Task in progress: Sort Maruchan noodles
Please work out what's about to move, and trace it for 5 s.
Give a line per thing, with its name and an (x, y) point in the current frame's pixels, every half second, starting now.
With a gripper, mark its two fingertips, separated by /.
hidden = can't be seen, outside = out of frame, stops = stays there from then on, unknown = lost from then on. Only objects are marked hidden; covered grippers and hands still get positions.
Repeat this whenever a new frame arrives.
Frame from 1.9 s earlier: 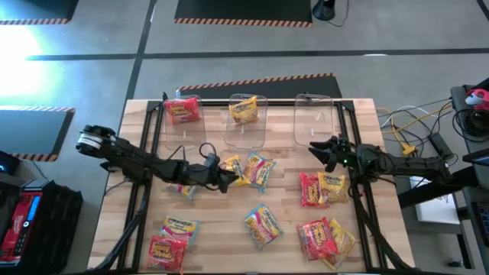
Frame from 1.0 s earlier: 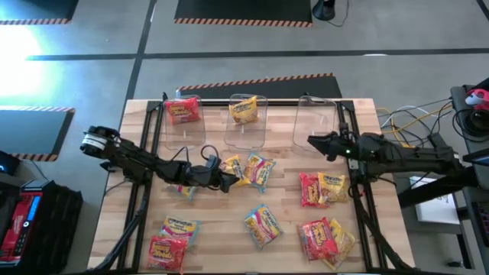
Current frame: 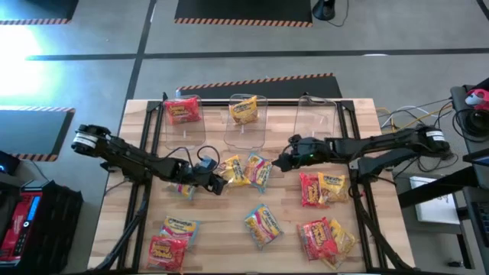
robot's left gripper: (223, 179)/(227, 182) (216, 177)/(221, 180) (220, 173)/(224, 177) (220, 175)/(224, 180) (220, 175)/(224, 180) (220, 170)/(224, 175) (220, 169)/(224, 174) (219, 169)/(223, 174) (223, 169)/(227, 174) stops
robot's right gripper: (271, 163)/(277, 161) (252, 166)/(256, 166) (243, 170)/(247, 169) (241, 171)/(246, 170) (239, 170)/(243, 168) (240, 169)/(246, 166) (237, 170)/(243, 169) (230, 174)/(236, 171) (231, 173)/(237, 172) stops

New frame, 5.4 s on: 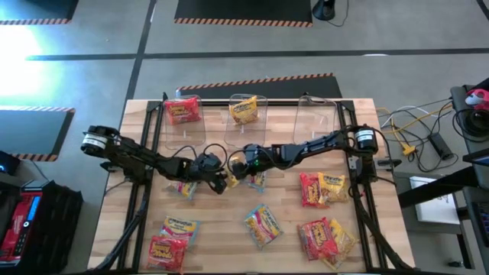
yellow noodle packet: (234, 173) (235, 175) (238, 176) (240, 176) (242, 176) (244, 175) (245, 175) (245, 174) (245, 174) (246, 163) (248, 142)
robot's left gripper: (225, 171)/(229, 175) (226, 173)/(230, 178) (230, 174)/(233, 178) (231, 174)/(233, 177) (234, 173)/(236, 176) (237, 172)/(239, 175) (238, 171)/(240, 174) (238, 171)/(240, 174) (235, 167)/(237, 170) (230, 162)/(232, 166) (229, 162)/(231, 165)
robot's right gripper: (233, 173)/(239, 171) (232, 171)/(238, 169) (235, 172)/(242, 171) (236, 170)/(242, 168) (238, 167)/(245, 166) (239, 168)/(246, 166) (240, 172)/(247, 170) (242, 172)/(246, 170) (241, 172)/(245, 171) (243, 164)/(246, 162) (252, 126)/(255, 123)

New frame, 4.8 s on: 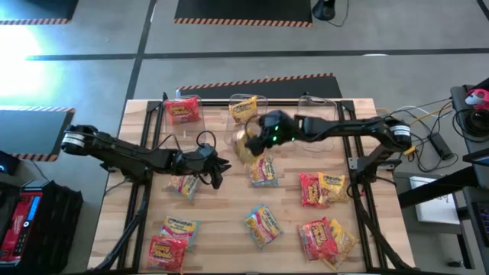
yellow noodle packet: (248, 147) (248, 134) (248, 121) (240, 123) (240, 112) (243, 111) (244, 113) stops
robot's left gripper: (229, 162)/(231, 166) (229, 153)/(231, 156) (228, 138)/(230, 141) stops
robot's right gripper: (246, 143)/(249, 141) (256, 116)/(259, 112) (253, 123)/(254, 118) (246, 125)/(246, 120) (247, 115)/(247, 110) (251, 113)/(251, 108) (250, 115)/(250, 110) (250, 117)/(250, 112) (249, 116)/(249, 111) (249, 111)/(249, 103) (245, 98)/(246, 91)

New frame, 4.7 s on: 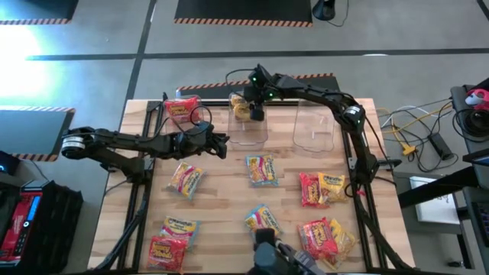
robot's left gripper: (226, 135)/(229, 137) (226, 135)/(229, 137) (228, 143)/(231, 145) (230, 156)/(232, 158) (245, 167)/(246, 168) (255, 169)/(257, 169) (253, 171)/(255, 172) (249, 172)/(252, 173) stops
robot's right gripper: (248, 107)/(248, 99) (246, 108)/(247, 102) (257, 131)/(258, 126) (264, 152)/(266, 148) (271, 166)/(275, 163) (277, 169)/(282, 166) (275, 169)/(279, 166) (270, 172)/(274, 170) (267, 173)/(274, 170) (259, 171)/(266, 168) (257, 173)/(262, 171)

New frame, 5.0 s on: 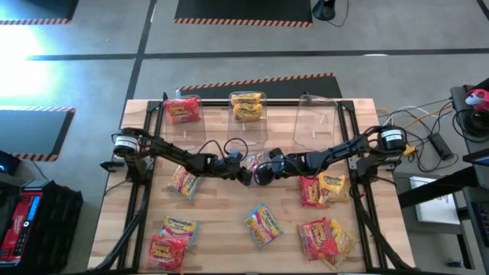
blue-edged noodle packet: (259, 168) (258, 170) (276, 164) (295, 135) (308, 121) (309, 117) (308, 111) (309, 107) stops
robot's left gripper: (246, 173)/(249, 174) (248, 175)/(250, 177) (247, 171)/(249, 172) (247, 170)/(249, 172) (246, 166)/(247, 169) (248, 157)/(250, 159) (248, 155)/(250, 156) (247, 154)/(250, 155) (247, 154)/(250, 155) (248, 159)/(250, 161) (249, 164)/(250, 167)
robot's right gripper: (257, 173)/(262, 171) (262, 177)/(265, 175) (282, 169)/(285, 166) (305, 138)/(309, 134) (319, 125)/(322, 120) (313, 123)/(315, 118) (314, 113)/(316, 109) (314, 110)/(318, 105) (318, 100)/(325, 95) (305, 115)/(311, 111) (311, 157)/(318, 154)

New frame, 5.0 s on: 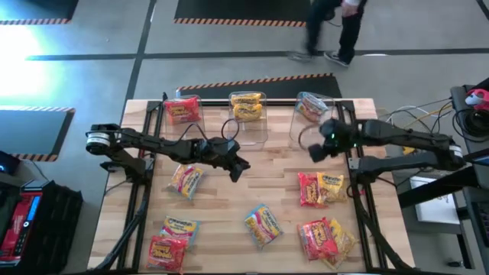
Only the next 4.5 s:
red noodle packet: (312, 190) (312, 190) (312, 190) (298, 189) (283, 188) (283, 188) (283, 188) (281, 189) (279, 190) (277, 191)
yellow noodle packet: (331, 187) (331, 187) (332, 188) (318, 189) (304, 190) (304, 189) (303, 189) (300, 188) (298, 188) (296, 187)
robot's left gripper: (249, 164)/(250, 167) (252, 165)/(253, 167) (255, 164)/(257, 165) (255, 168)/(257, 169) (255, 174)/(256, 177) (259, 174)/(262, 177) (281, 183)/(284, 186) (284, 183)/(287, 186) stops
robot's right gripper: (311, 157)/(318, 154) (330, 182)/(337, 176) (335, 188)/(341, 181) (324, 193)/(329, 185) (300, 192)/(305, 186) (301, 191)/(306, 186) (316, 200)/(323, 193) (319, 200)/(326, 193) (318, 199)/(324, 192) (310, 198)/(316, 191)

